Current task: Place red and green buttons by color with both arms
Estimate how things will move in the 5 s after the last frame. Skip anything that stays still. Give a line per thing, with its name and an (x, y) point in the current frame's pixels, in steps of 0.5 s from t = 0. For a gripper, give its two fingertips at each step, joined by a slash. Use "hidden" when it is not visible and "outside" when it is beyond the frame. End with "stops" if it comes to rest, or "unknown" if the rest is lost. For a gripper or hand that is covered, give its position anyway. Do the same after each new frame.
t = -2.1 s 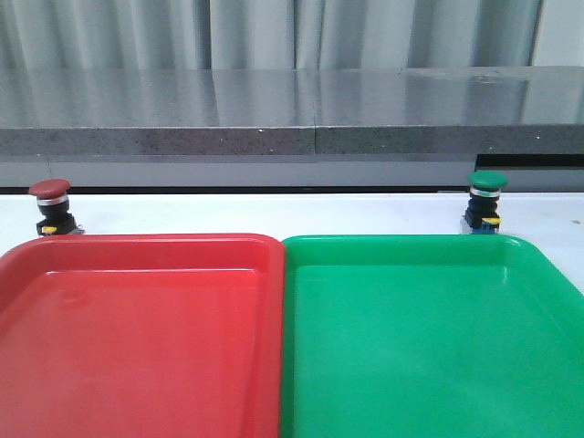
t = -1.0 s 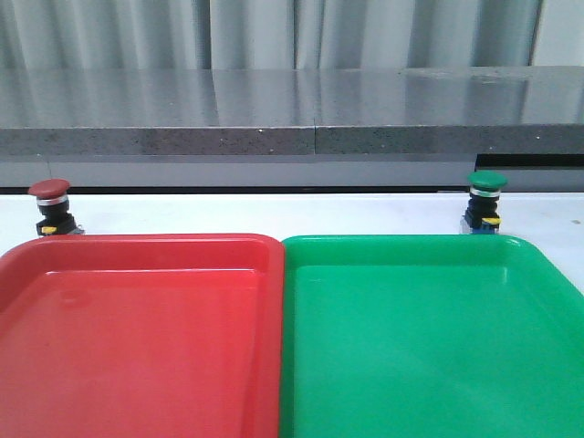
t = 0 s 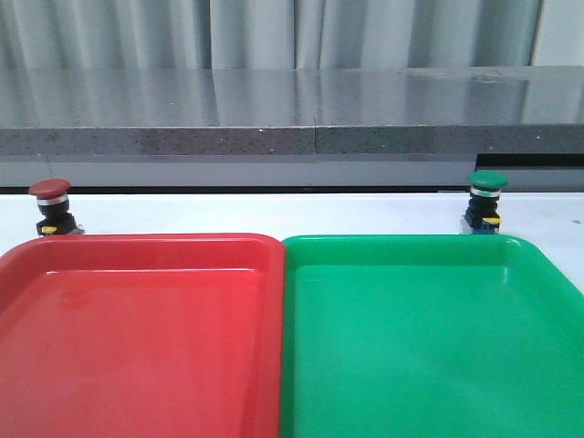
red mushroom push button: (55, 210) (55, 210) (55, 210) (55, 210) (55, 210) (49, 190) (42, 165) (38, 177) (46, 260) (51, 294) (52, 295)
robot's left gripper: outside outside (0, 170)/(66, 153) (45, 212)/(104, 199) (63, 242)/(120, 229) (83, 242)/(111, 235) (76, 167)/(104, 159) (63, 210)/(96, 202) (91, 281)/(125, 279) (100, 312)/(134, 315) (92, 300)/(142, 305)

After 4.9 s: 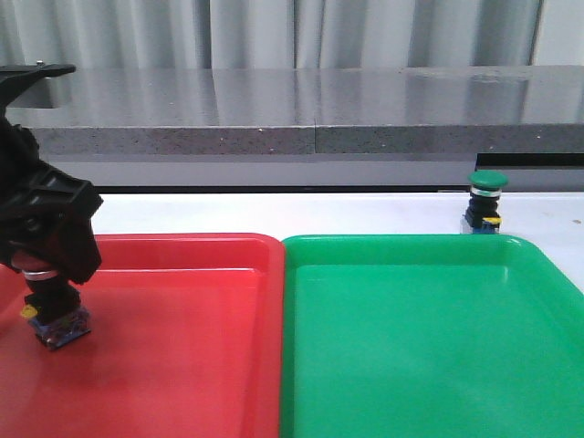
robot's left gripper: (92, 310)/(142, 315) (62, 175)/(114, 172) outside outside stops

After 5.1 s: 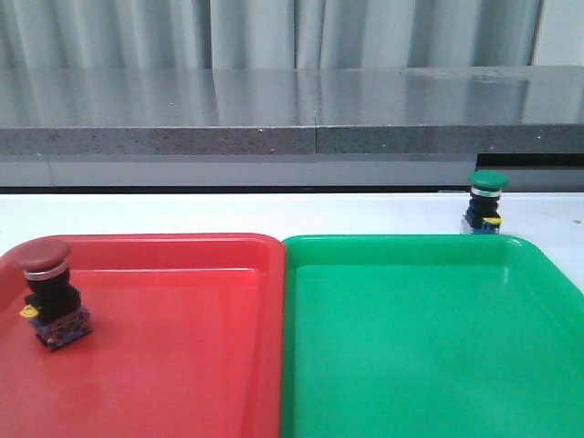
green mushroom push button: (484, 205) (484, 205) (484, 205) (485, 205) (486, 204) (490, 148) (495, 78) (462, 145) (435, 274) (430, 305) (430, 312)
robot's right gripper: outside outside (506, 99)/(565, 103) (468, 167)/(523, 168) (466, 194)/(504, 196) (467, 138)/(501, 139) (476, 45)/(517, 47) (422, 139)/(468, 139) (394, 268)/(442, 266) (398, 292)/(451, 289) (380, 258)/(451, 259)

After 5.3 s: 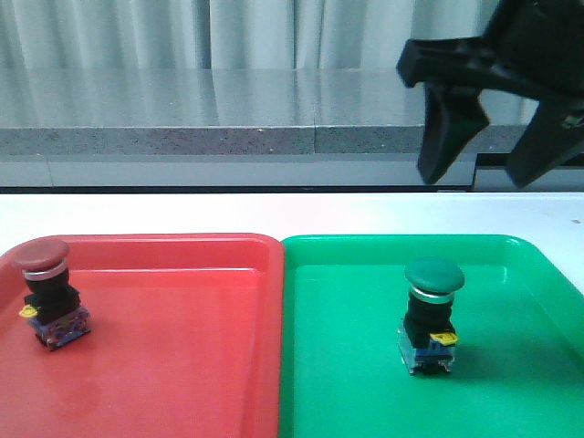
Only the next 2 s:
robot's right gripper: (439, 175)/(509, 180) outside outside outside outside

